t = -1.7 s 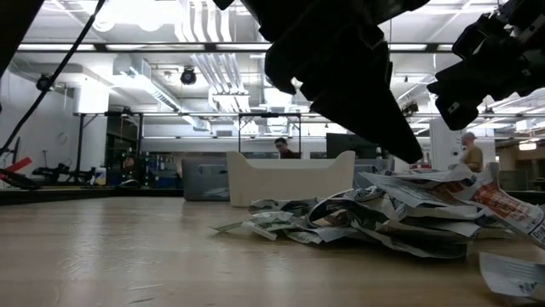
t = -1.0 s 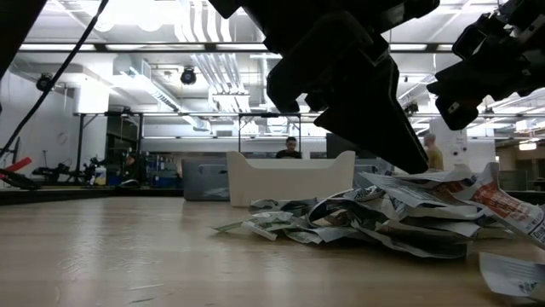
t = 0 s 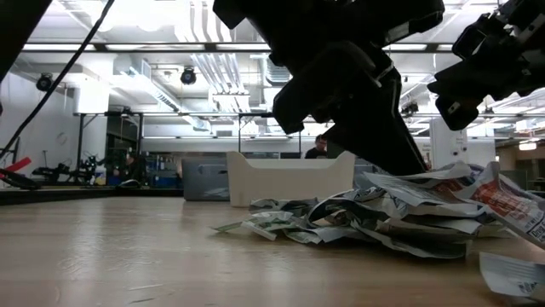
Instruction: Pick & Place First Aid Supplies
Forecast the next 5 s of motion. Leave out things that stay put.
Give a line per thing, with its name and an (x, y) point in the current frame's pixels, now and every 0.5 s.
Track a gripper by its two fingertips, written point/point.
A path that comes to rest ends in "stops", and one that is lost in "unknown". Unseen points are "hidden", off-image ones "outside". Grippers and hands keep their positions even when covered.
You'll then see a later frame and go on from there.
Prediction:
striped first aid packet: (427, 181) (423, 154) (419, 127) (415, 101) (349, 88) (284, 76) (243, 73) (245, 106) (239, 126) (233, 138) (236, 149)
robot's left gripper: (421, 171)/(422, 176) (421, 173)/(421, 175) (430, 149)/(430, 149) (377, 89)/(377, 89) (283, 47)/(283, 47) (244, 41)/(244, 41) (234, 63)/(234, 63) (243, 102)/(243, 102) (232, 114)/(232, 114) (223, 122)/(223, 122) (231, 144)/(231, 144)

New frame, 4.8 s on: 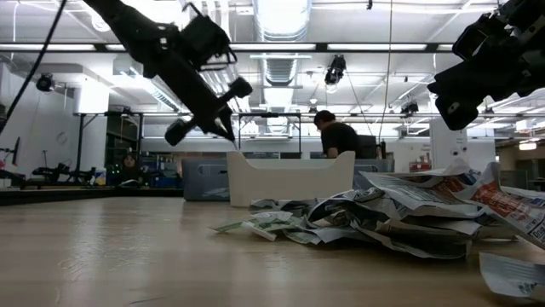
robot's left gripper: (233, 135)/(233, 135) (223, 151)/(223, 151) (224, 156)/(224, 156) (220, 158)/(225, 155) (213, 124)/(222, 119) (229, 69)/(237, 57) (257, 40)/(265, 19) (257, 67)/(266, 46) (249, 78)/(255, 60) (245, 84)/(251, 68) (237, 111)/(240, 100)

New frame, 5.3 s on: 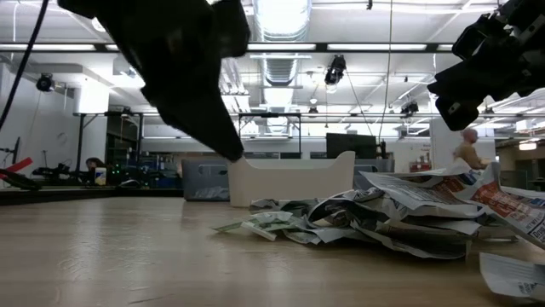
small white square packet: (271, 206) (271, 206) (271, 206) (271, 206) (271, 208) (273, 212) (275, 213) (275, 213) (276, 214) stops
robot's left gripper: (241, 153)/(244, 148) (277, 150)/(285, 140) (251, 173)/(243, 173) (258, 195)/(247, 201) (260, 202)/(247, 212) (265, 191)/(253, 206) (264, 188)/(253, 203) (279, 197)/(273, 207) (278, 204)/(275, 211) (274, 222)/(274, 225) (272, 189)/(272, 189)

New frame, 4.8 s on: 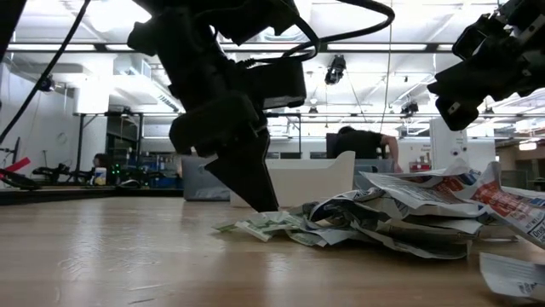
small white square packet: (280, 214) hidden hidden hidden hidden hidden (385, 4) (384, 6) (384, 9) (387, 8) (392, 7)
robot's left gripper: (277, 214)/(277, 215) (278, 118)/(278, 118) outside outside outside outside outside outside outside stops
robot's right gripper: (435, 81)/(429, 89) (435, 81)/(429, 89) (432, 71)/(426, 79) (437, 3)/(430, 12) outside/(419, 9) outside/(383, 17) (392, 6)/(376, 32) outside/(380, 28) outside/(373, 18) outside/(378, 8) (385, 8)/(385, 8)

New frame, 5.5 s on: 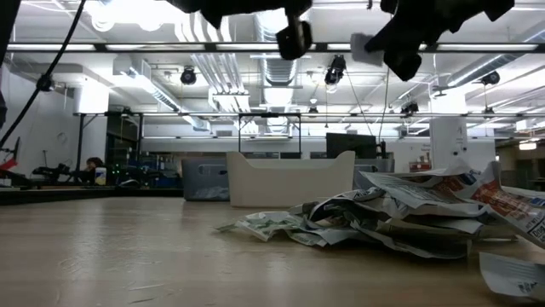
small white square packet: (367, 49) (360, 120) hidden hidden hidden hidden hidden hidden hidden hidden hidden
robot's left gripper: outside (271, 75)/(271, 75) (248, 84)/(248, 84) (223, 62)/(223, 62) (215, 66)/(215, 66) (214, 66)/(214, 66) (214, 65)/(214, 65) (218, 55)/(218, 55) (218, 43)/(218, 43) (215, 32)/(215, 32) (188, 30)/(188, 30)
robot's right gripper: (365, 51)/(365, 51) (359, 121)/(359, 121) (354, 158)/(354, 158) (351, 172)/(351, 172) (349, 170)/(350, 170) (354, 166)/(358, 167) (360, 129)/(364, 131) (385, 64)/(384, 70) (417, 49)/(409, 58) (456, 109)/(442, 117) (423, 119)/(413, 127)

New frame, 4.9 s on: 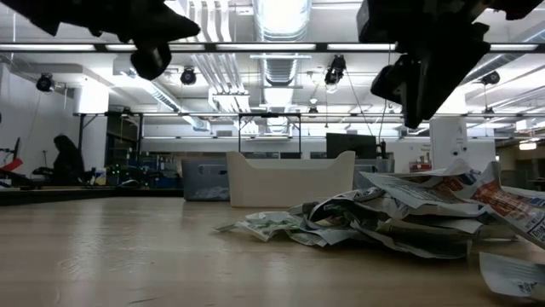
long white bandage packet: hidden hidden hidden hidden hidden hidden (481, 194) (423, 119) (303, 3) hidden hidden
robot's left gripper: (198, 27)/(198, 27) (176, 35)/(176, 35) (172, 46)/(172, 46) (171, 45)/(171, 45) (171, 45)/(171, 45) (171, 45)/(171, 45) (171, 45)/(171, 45) (175, 34)/(175, 34) outside outside outside
robot's right gripper: (425, 118)/(415, 126) (451, 151)/(441, 157) (455, 188)/(443, 193) (459, 201)/(449, 203) (459, 227)/(451, 225) (462, 228)/(461, 227) (476, 207)/(476, 207) (425, 112)/(425, 112) outside outside outside

